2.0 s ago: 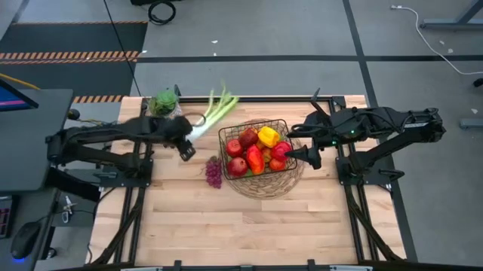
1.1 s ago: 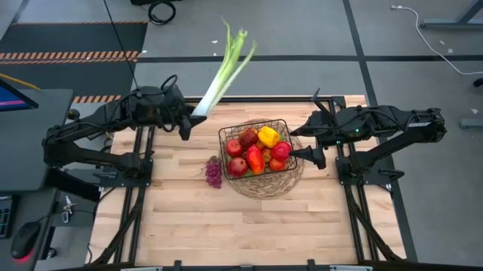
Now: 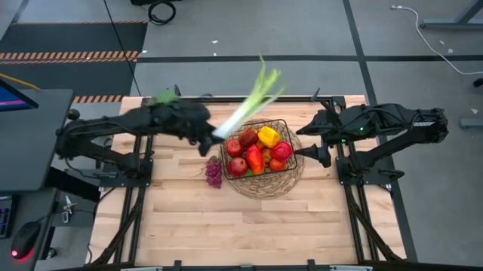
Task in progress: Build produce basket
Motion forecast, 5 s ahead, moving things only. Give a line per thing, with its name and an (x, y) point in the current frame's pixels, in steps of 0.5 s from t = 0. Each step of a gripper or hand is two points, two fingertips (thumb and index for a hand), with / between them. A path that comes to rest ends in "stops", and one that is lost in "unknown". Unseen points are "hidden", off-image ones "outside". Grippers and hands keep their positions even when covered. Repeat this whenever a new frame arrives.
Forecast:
green and white leek: (248, 108) (261, 131) (261, 132) (258, 133) stops
bunch of purple grapes: (214, 172) (214, 172) (214, 172) (214, 172) (214, 172) (214, 172) (214, 173) (214, 174) (214, 174) (205, 167) (212, 156)
robot's left gripper: (220, 130)/(223, 138) (232, 147)/(236, 155) (231, 146)/(235, 157) (229, 142)/(235, 157) (203, 153)/(207, 170) (202, 166)/(215, 174) (205, 167)/(219, 170) (207, 170)/(218, 174) (208, 172)/(213, 175) (200, 166)/(204, 169) (215, 147)/(217, 152)

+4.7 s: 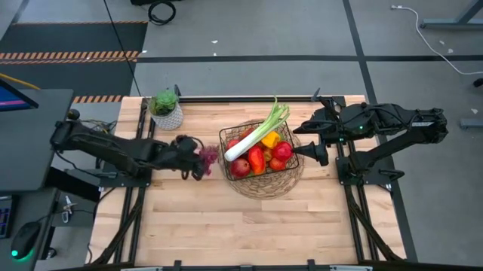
bunch of purple grapes: (207, 159) (216, 154) (232, 150) (256, 151) (271, 155) (273, 161) stops
robot's left gripper: (201, 158)/(205, 161) (220, 147)/(220, 152) (222, 145)/(222, 150) (255, 144)/(257, 149) (265, 149)/(268, 156) (257, 137)/(264, 150) (237, 134)/(242, 142) (211, 128)/(213, 130) (184, 127)/(184, 128) (188, 143)/(188, 144) (190, 142)/(191, 144)
robot's right gripper: (292, 151)/(293, 134) (292, 151)/(293, 133) (291, 150)/(292, 133) (291, 150)/(292, 133) (297, 153)/(296, 136) (316, 144)/(312, 129) (321, 148)/(312, 138) (331, 142)/(320, 135) (319, 139)/(313, 134) (305, 164)/(303, 152) (305, 175)/(301, 159)

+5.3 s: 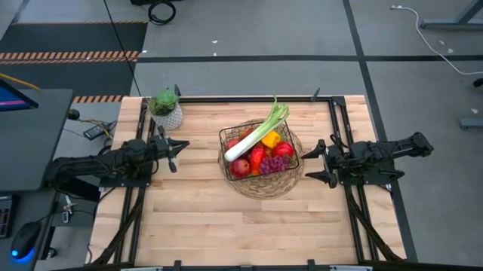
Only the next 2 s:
human hand: outside (2, 254)/(20, 245) (6, 245)/(24, 228) stops

